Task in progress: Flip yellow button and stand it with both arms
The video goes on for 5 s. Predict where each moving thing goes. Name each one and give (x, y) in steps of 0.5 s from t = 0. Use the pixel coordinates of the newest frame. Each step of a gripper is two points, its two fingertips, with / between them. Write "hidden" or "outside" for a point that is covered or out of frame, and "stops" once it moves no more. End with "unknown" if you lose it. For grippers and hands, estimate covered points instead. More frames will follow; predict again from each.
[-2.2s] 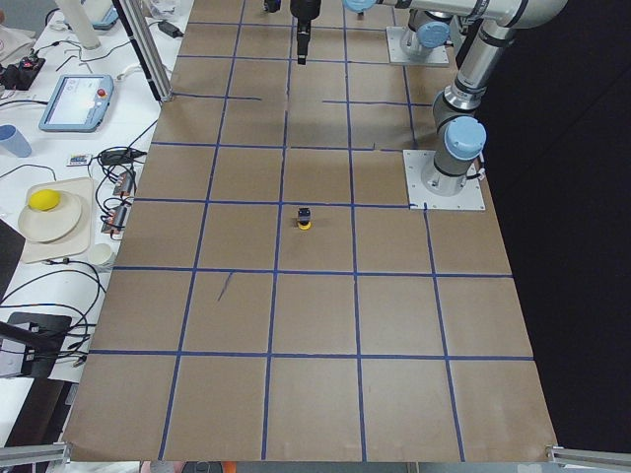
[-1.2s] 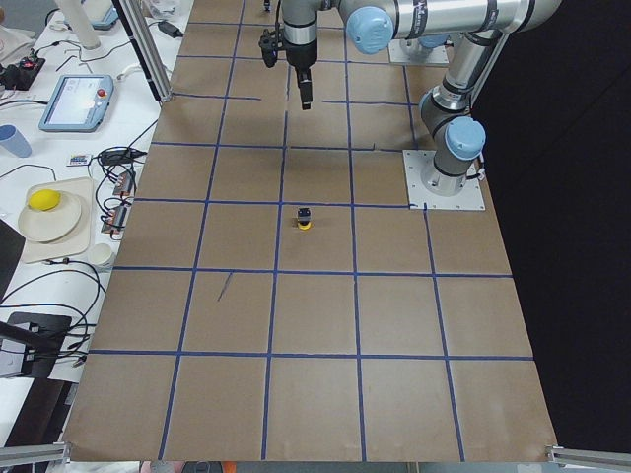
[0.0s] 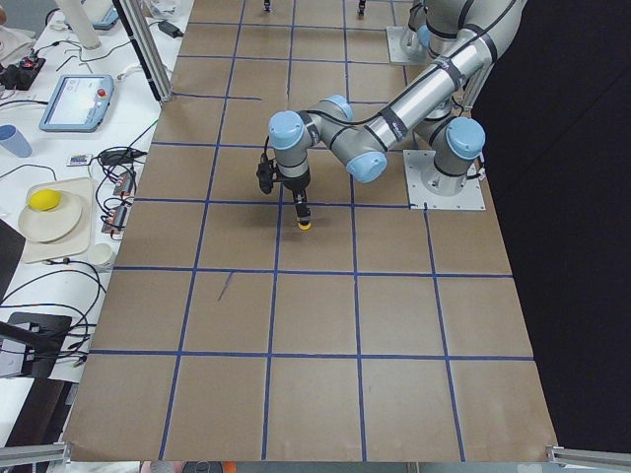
robot's left gripper: (305, 215)/(301, 191) (305, 226)/(303, 202) (301, 226)/(300, 204) (303, 224)/(302, 205) (305, 223)/(305, 206) (304, 219)/(304, 210) (301, 179)/(301, 170) (299, 110)/(301, 100) (304, 63)/(307, 53) (307, 39)/(310, 30) (310, 26)/(312, 15)
robot's right gripper: outside outside outside outside outside outside outside outside outside outside (291, 2)/(315, 4)

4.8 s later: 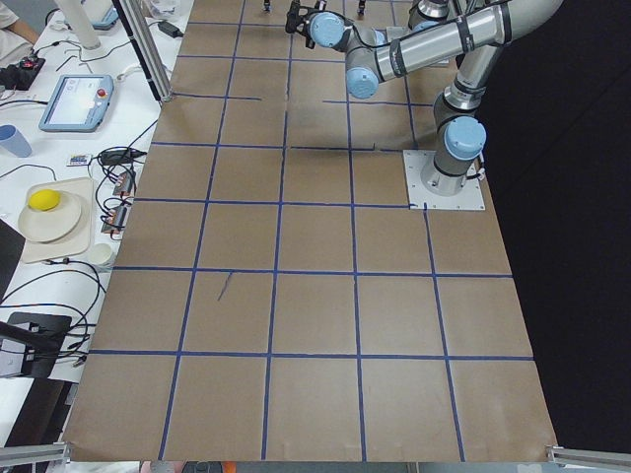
robot's left gripper: (310, 31)/(312, 20) (310, 21)/(312, 10) (310, 19)/(312, 9) (307, 16)/(309, 5) (308, 16)/(310, 6) (310, 12)/(311, 2) stops
robot's right gripper: outside (292, 6)/(315, 7) (293, 10)/(317, 11) (294, 11)/(318, 12) (298, 14)/(318, 15) (298, 13)/(318, 13) (300, 11)/(321, 11) (301, 9)/(321, 10) (302, 8)/(320, 9) stops

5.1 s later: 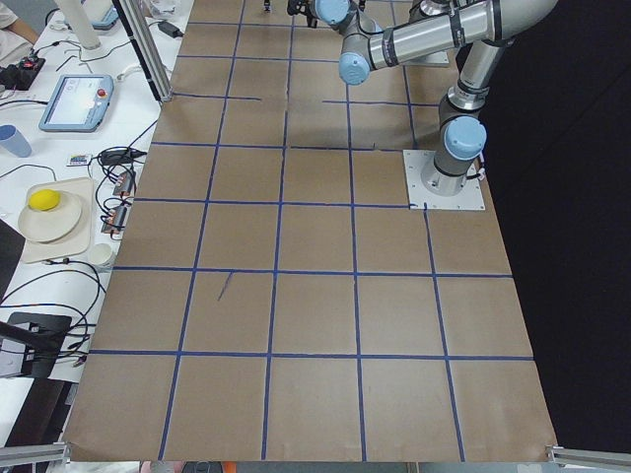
robot's left gripper: (308, 10)/outside (308, 11)/outside (308, 11)/outside (309, 19)/outside (302, 16)/outside (296, 11)/outside (305, 29)/(300, 3) (309, 48)/(311, 27) (292, 60)/(294, 40) (285, 62)/(288, 43) (284, 62)/(287, 43)
robot's right gripper: (307, 10)/(317, 10) (307, 10)/(316, 10) (307, 10)/(316, 10) (307, 10)/(316, 10) (303, 6)/(311, 6) outside outside outside outside outside outside

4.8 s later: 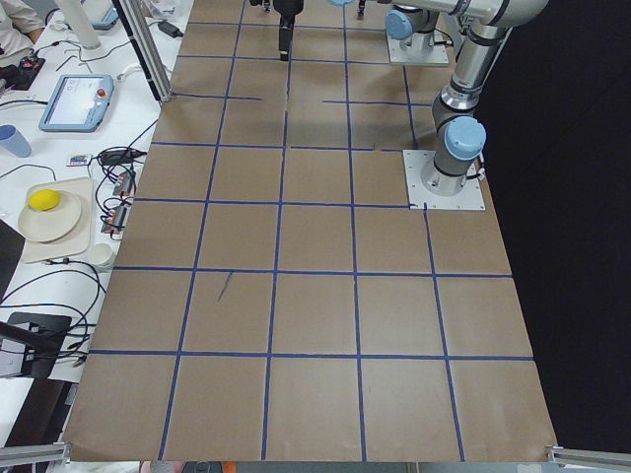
robot's right gripper: outside outside outside outside outside outside (296, 1)/outside stops

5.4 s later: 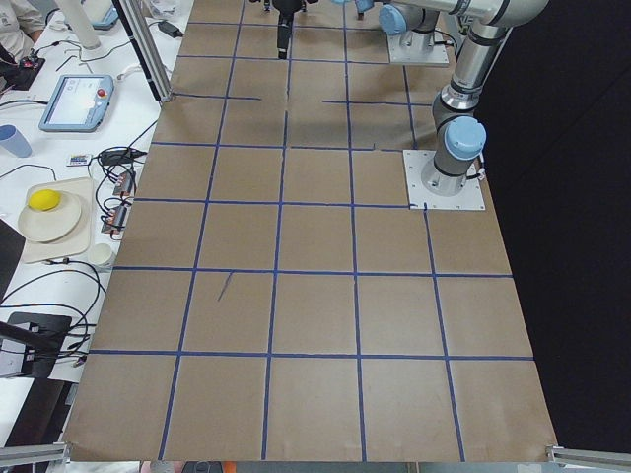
robot's right gripper: (299, 8)/(300, 4) (300, 9)/(301, 3) (301, 9)/(303, 2) (304, 11)/(309, 0) (304, 12)/(309, 1) (301, 13)/(307, 1) (302, 5)/outside outside outside outside outside

